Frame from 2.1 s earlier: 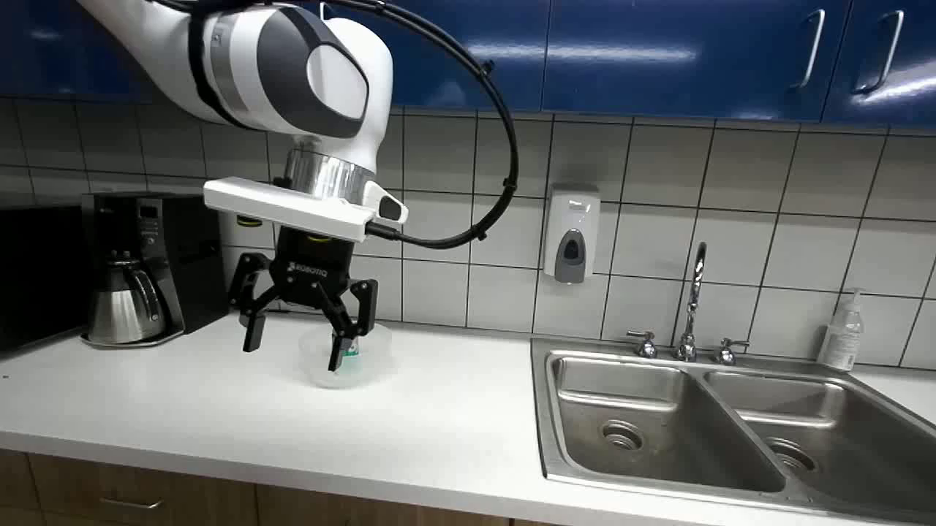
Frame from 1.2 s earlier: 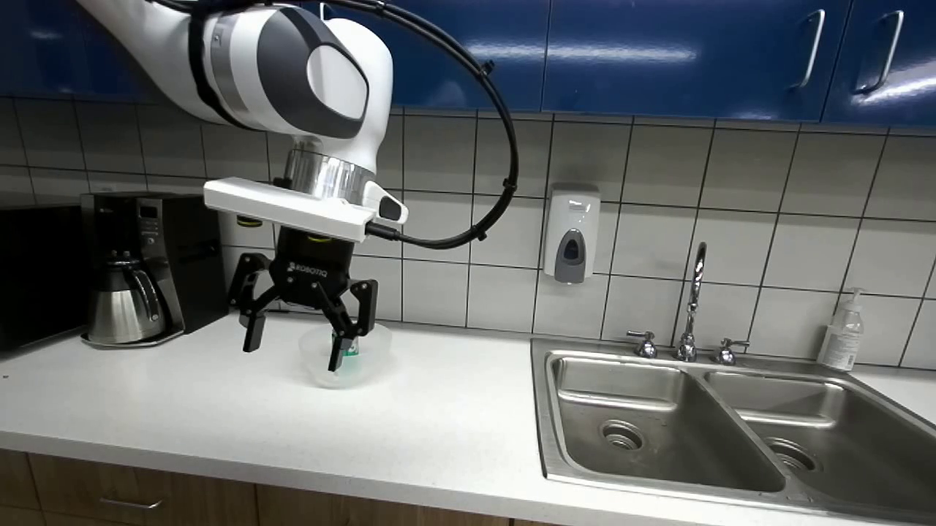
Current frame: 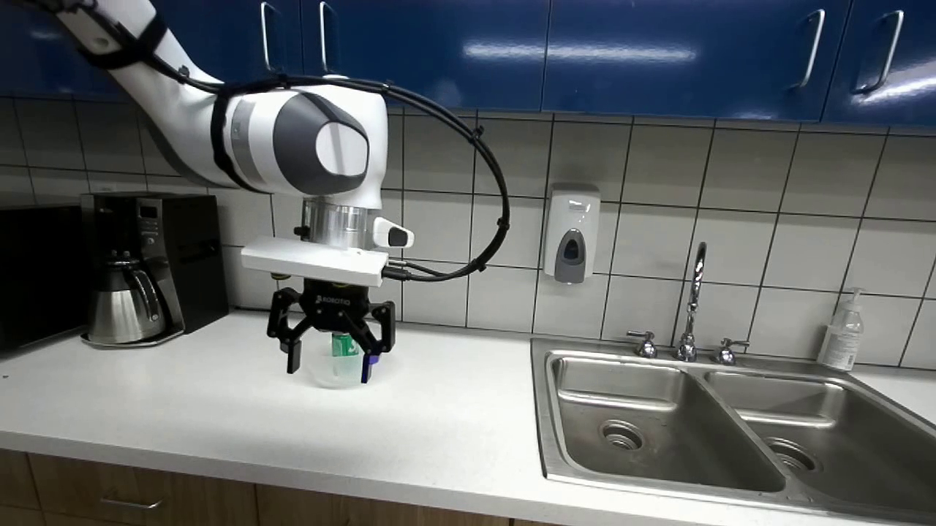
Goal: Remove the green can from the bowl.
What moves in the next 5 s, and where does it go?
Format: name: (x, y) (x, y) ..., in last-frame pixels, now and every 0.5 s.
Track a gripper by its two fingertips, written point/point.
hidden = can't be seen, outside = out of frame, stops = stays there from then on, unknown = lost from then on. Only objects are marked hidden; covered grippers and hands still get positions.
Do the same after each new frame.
gripper: (365, 380)/(297, 373) (363, 370)/(304, 368) (374, 354)/(323, 353) (377, 342)/(332, 341) (376, 336)/(334, 336) (370, 334)/(329, 332) (359, 338)/(319, 336) (352, 340)/(311, 338) (357, 342)/(316, 342) (364, 343)/(324, 344) (367, 347)/(328, 349)

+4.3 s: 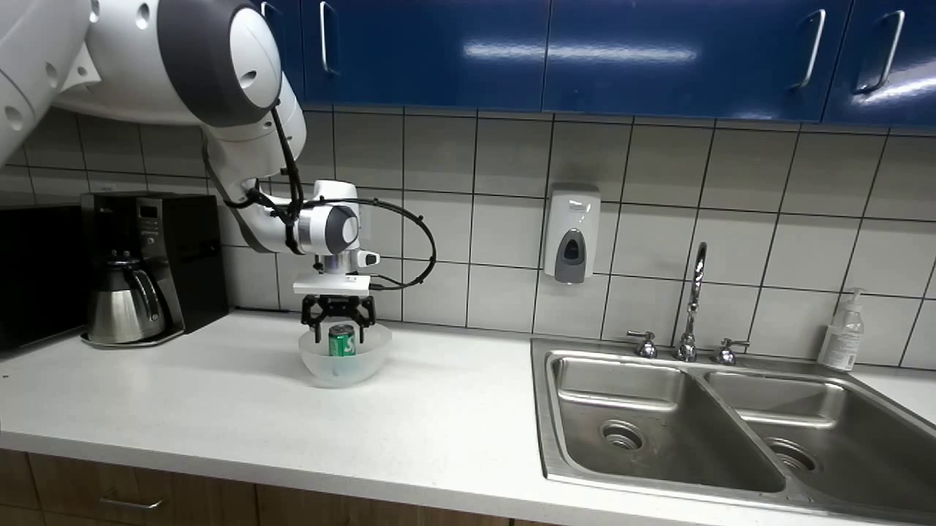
green soda can: (342, 351) (342, 351) (342, 351) (342, 351) (342, 351) (342, 351) (342, 351) (343, 351) (345, 347) (341, 332) (333, 310)
gripper: (361, 341)/(321, 342) (367, 346)/(327, 347) (368, 347)/(329, 348) (368, 347)/(329, 348) (368, 347)/(329, 348) (366, 349)/(326, 350) (363, 349)/(323, 350) (357, 352)/(331, 353) (359, 350)/(333, 351) (358, 337)/(331, 338) (344, 310)/(318, 311)

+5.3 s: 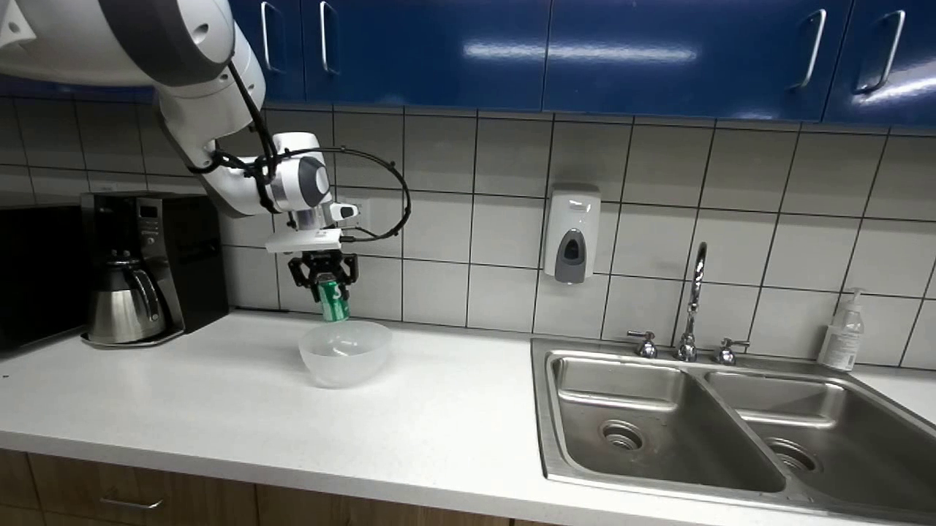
green soda can: (332, 298) (334, 297) (338, 298) (353, 317) (364, 338) (364, 363) (364, 388) (364, 406) stops
gripper: (346, 299)/(320, 302) (345, 295)/(319, 297) (352, 297)/(325, 300) (367, 316)/(339, 320) (382, 342)/(353, 344) (387, 380)/(356, 379) (380, 400)/(348, 397) (379, 412)/(347, 409) (383, 409)/(342, 406) (389, 382)/(343, 379) (390, 352)/(344, 351)

